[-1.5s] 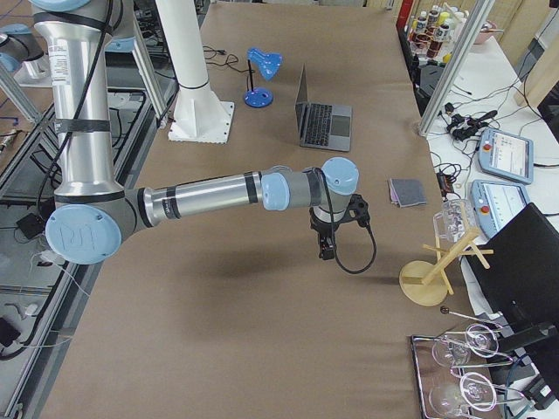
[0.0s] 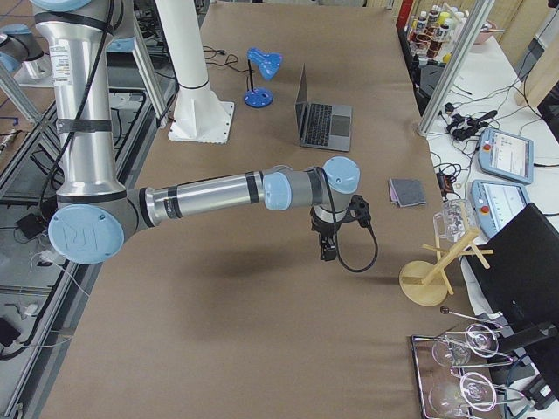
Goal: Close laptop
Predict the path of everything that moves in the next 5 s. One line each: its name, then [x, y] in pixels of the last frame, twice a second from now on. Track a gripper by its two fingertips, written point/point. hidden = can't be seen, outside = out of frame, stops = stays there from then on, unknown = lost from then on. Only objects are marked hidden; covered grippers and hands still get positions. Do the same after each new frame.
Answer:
right gripper: [329, 260]/[328, 258] [328, 255]/[326, 253] [327, 251]/[325, 248] [320, 234]/[319, 231] [298, 179]/[297, 176] [276, 124]/[276, 122] [272, 107]/[272, 105] [281, 106]/[281, 103] [293, 106]/[293, 104] [307, 109]/[307, 107] [322, 113]/[322, 111]
left gripper: outside outside outside outside outside [293, 37]/[294, 35] [286, 49]/[287, 47] [289, 59]/[290, 57] [298, 67]/[299, 65] [308, 72]/[309, 70] [319, 76]/[320, 74]

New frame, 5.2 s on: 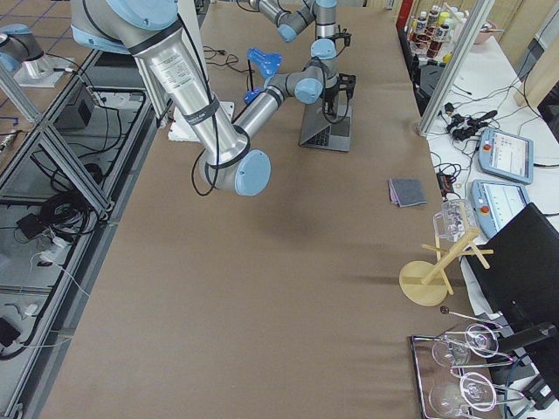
right gripper: [328, 115]/[328, 113] [338, 123]/[338, 120] [347, 130]/[347, 127] [355, 142]/[354, 140] [361, 159]/[361, 156] [368, 176]/[367, 173] [356, 232]/[355, 229] [352, 270]/[351, 267] [354, 285]/[352, 283] stops
left gripper: [324, 78]/[325, 76] [332, 85]/[333, 83] [341, 92]/[342, 91] [345, 87]/[346, 85] [344, 70]/[345, 68] [343, 52]/[344, 50] [329, 28]/[330, 26] outside outside outside outside

